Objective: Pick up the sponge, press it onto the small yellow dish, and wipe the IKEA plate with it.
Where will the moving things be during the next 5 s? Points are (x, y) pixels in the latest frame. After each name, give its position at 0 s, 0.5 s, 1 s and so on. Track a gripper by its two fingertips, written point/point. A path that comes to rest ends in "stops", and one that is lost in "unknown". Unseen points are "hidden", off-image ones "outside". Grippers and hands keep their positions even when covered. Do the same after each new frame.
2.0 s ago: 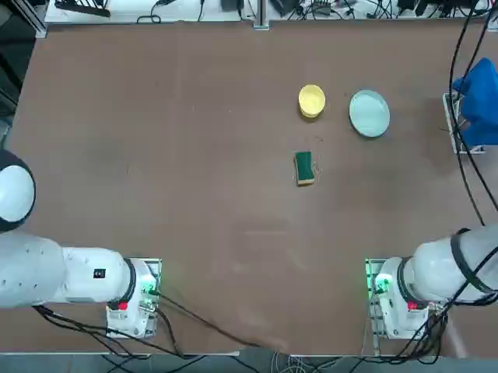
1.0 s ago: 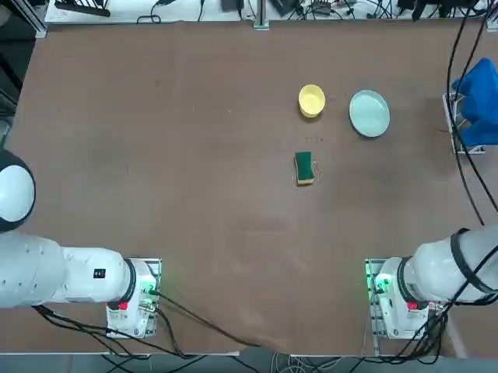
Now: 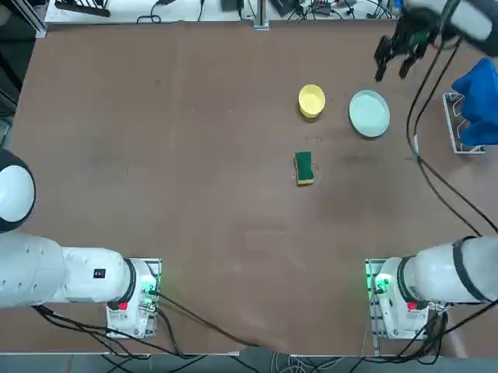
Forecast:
green and yellow sponge: (304, 168) (304, 168) (304, 168) (304, 168) (304, 168) (304, 168) (304, 168) (304, 168) (304, 167) (304, 162) (305, 145)
black robot gripper: (378, 80)/(402, 77) (352, 110)/(375, 107) (324, 127)/(345, 125) (303, 149)/(322, 148) (300, 160)/(318, 160) (297, 165)/(316, 164) (293, 171)/(314, 170) (293, 172)/(314, 171) (297, 170)/(310, 169) (298, 164)/(309, 164) (300, 146)/(311, 146)

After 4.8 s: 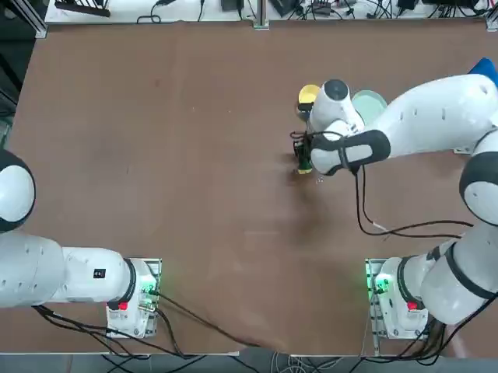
green and yellow sponge: (304, 158) (307, 132) (313, 108) (316, 97) (315, 99) (314, 101) stops
black robot gripper: (298, 160)/(310, 159) (301, 133)/(313, 133) (307, 109)/(319, 109) (310, 97)/(321, 97) (309, 99)/(320, 99) (308, 101)/(319, 101) stops

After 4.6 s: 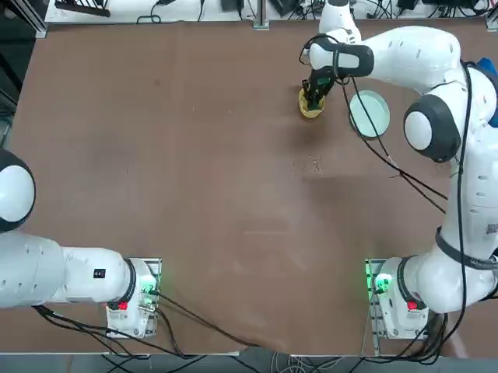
green and yellow sponge: (314, 103) (314, 103) (314, 103) (314, 103) (314, 103) (313, 102) (314, 95) (318, 87) stops
black robot gripper: (308, 103)/(319, 103) (308, 104)/(319, 104) (308, 104)/(319, 104) (308, 104)/(319, 104) (308, 104)/(319, 104) (308, 103)/(319, 103) (309, 95)/(320, 95) (313, 87)/(324, 86) stops

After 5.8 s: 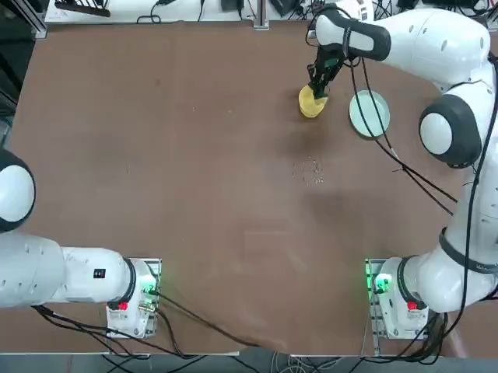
green and yellow sponge: (320, 91) (326, 86) (340, 92) (356, 101) (368, 111) (369, 119) (369, 120) (370, 120) (374, 120) (378, 117) (379, 113)
black robot gripper: (314, 91)/(325, 90) (321, 85)/(332, 85) (335, 92)/(345, 91) (351, 102)/(361, 102) (363, 112)/(373, 112) (364, 121)/(374, 121) (364, 121)/(374, 121) (365, 122)/(375, 122) (369, 121)/(379, 121) (373, 118)/(383, 118) (375, 114)/(385, 114)

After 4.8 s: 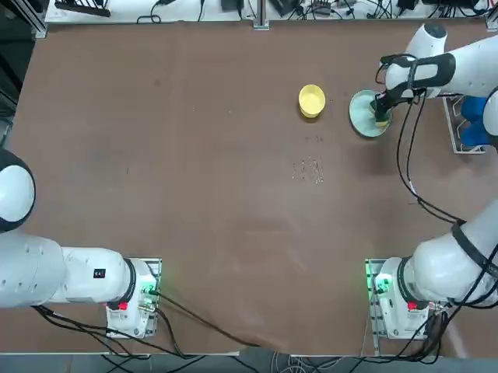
green and yellow sponge: (380, 115) (379, 111) (376, 107) (368, 107) (362, 107) (358, 110) (358, 115) (361, 120) (366, 123) (374, 122) (382, 121)
black robot gripper: (375, 116)/(385, 116) (374, 112)/(384, 112) (371, 108)/(381, 108) (364, 108)/(374, 108) (357, 109)/(367, 109) (353, 112)/(363, 112) (353, 116)/(363, 116) (355, 121)/(366, 121) (362, 124)/(372, 124) (370, 123)/(380, 123) (378, 122)/(388, 122)

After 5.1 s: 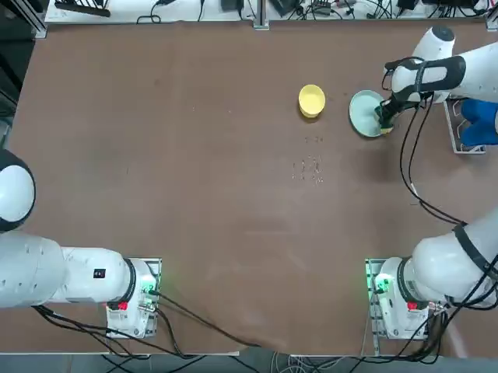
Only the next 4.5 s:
green and yellow sponge: (384, 120) (382, 116) (377, 110) (371, 106) (363, 108) (358, 111) (359, 118) (365, 123) (376, 123) (380, 121)
black robot gripper: (380, 122)/(390, 122) (377, 117)/(387, 117) (373, 111)/(383, 111) (366, 107)/(376, 107) (358, 109)/(368, 109) (352, 112)/(362, 112) (354, 119)/(364, 119) (360, 125)/(371, 125) (371, 125)/(381, 125) (375, 122)/(385, 122)

